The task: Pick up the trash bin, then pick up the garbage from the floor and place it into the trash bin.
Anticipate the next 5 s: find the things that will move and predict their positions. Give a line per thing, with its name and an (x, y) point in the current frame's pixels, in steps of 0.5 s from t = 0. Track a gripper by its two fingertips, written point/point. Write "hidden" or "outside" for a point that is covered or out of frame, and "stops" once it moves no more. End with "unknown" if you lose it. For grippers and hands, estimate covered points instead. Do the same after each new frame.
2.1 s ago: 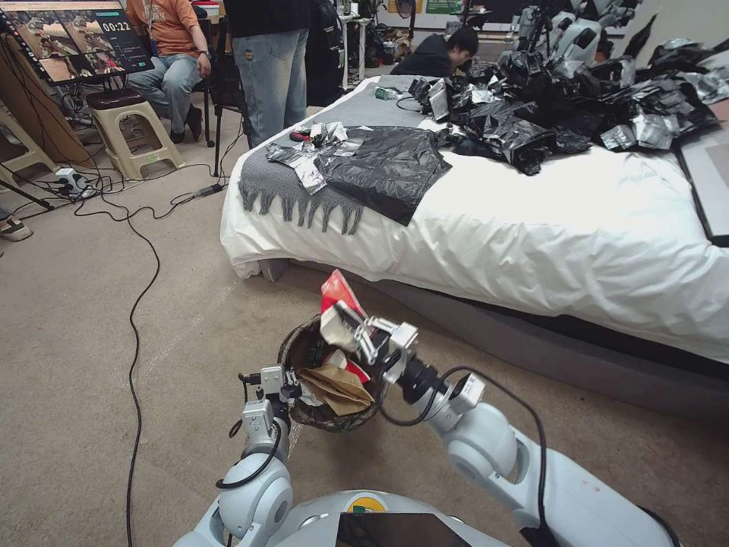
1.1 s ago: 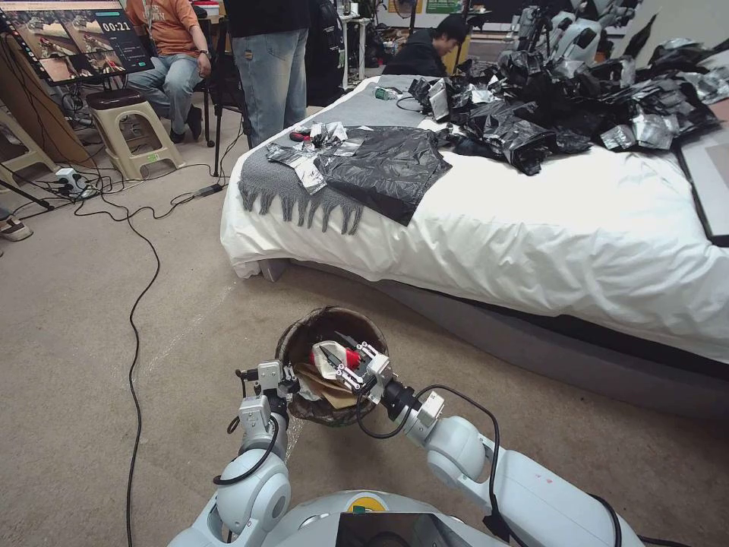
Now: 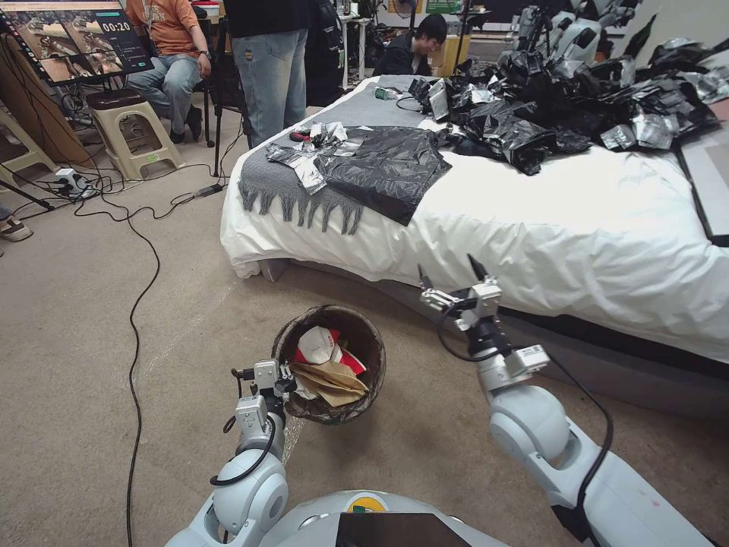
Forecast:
trash bin with black liner: (329, 365) (327, 364) (326, 362) (326, 361) (326, 360) (325, 359) (325, 359) (325, 359) (324, 358) (323, 357) (322, 351)
red and white paper carton: (319, 346) (317, 345) (316, 344) (316, 343) (316, 342) (314, 341) (314, 341) (314, 341) (314, 340) (313, 339) (312, 333)
brown paper bag: (329, 383) (327, 382) (326, 381) (326, 381) (326, 379) (326, 378) (326, 378) (326, 377) (325, 377) (325, 375) (324, 369)
robot's right gripper: (456, 255)/(410, 266) (486, 261)/(437, 269) (494, 302)/(447, 309) (482, 317)/(436, 323) (479, 313)/(433, 319) (479, 312)/(432, 318) (478, 313)/(432, 319) (478, 312)/(432, 318) (478, 312)/(432, 318) (479, 312)/(432, 317) (483, 309)/(437, 314)

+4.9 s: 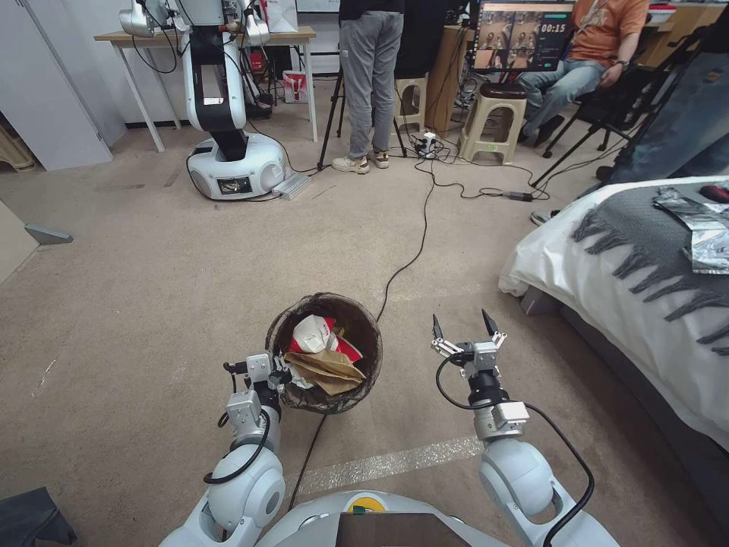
trash bin with black liner: (323, 353) (316, 340) (326, 357) (337, 374) (342, 384) (341, 383) (339, 382) (340, 393) stops
red and white paper carton: (313, 335) (308, 326) (319, 345) (331, 364) (338, 376) (336, 375) (335, 375) (335, 386) stops
brown paper bag: (325, 372) (321, 360) (331, 378) (341, 397) (346, 406) (344, 402) (342, 399) (336, 417) stops
robot's left gripper: (279, 341)/(280, 340) (271, 332)/(272, 332) (272, 342)/(273, 342) (295, 370)/(296, 370) (300, 370)/(300, 369) (299, 367)/(300, 366) (299, 369)/(300, 368) (292, 370)/(311, 364) (284, 364)/(321, 352) (272, 325)/(311, 317) (208, 307)/(259, 302)
robot's right gripper: (482, 310)/(435, 315) (489, 306)/(442, 310) (487, 306)/(440, 309) (490, 308)/(442, 309) (490, 310)/(442, 309) (489, 309)/(441, 308) (484, 309)/(437, 309) (484, 309)/(437, 309) (482, 311)/(435, 311) (488, 308)/(441, 307) (506, 308)/(457, 303)

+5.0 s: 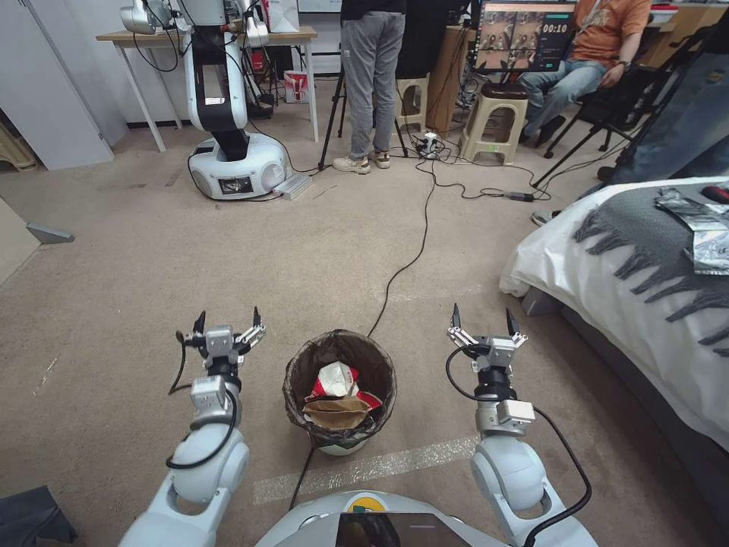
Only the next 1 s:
robot's left gripper: (208, 307)/(259, 302) (211, 342)/(260, 332) (212, 342)/(260, 331)
robot's right gripper: (506, 308)/(457, 303) (496, 319)/(448, 318) (494, 321)/(446, 319)

